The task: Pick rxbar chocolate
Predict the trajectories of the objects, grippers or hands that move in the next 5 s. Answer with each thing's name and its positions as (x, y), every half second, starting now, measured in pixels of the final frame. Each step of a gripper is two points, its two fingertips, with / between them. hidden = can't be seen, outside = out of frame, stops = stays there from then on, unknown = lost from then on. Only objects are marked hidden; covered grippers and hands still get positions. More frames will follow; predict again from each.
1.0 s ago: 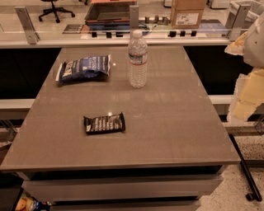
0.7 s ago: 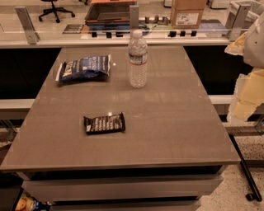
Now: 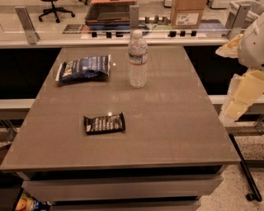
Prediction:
robot gripper: (216, 52)/(223, 123) (191, 63)/(196, 125) (171, 72)/(173, 130) (157, 79)/(156, 135) (147, 83)/(144, 138) (137, 88)/(132, 141) (128, 92)/(122, 146) (119, 96)/(113, 150) (113, 103)/(107, 145) (109, 109)/(105, 138) (105, 115)/(103, 131)

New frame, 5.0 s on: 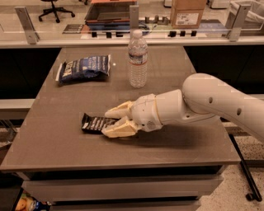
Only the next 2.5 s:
black rxbar chocolate bar: (102, 125) (102, 126) (100, 123) (103, 111) (104, 98) (103, 84)
robot gripper: (105, 115)/(103, 131) (105, 115)/(102, 132) (103, 112)/(101, 129) (106, 100)/(104, 118) (107, 87)/(105, 105) (106, 72)/(104, 92)

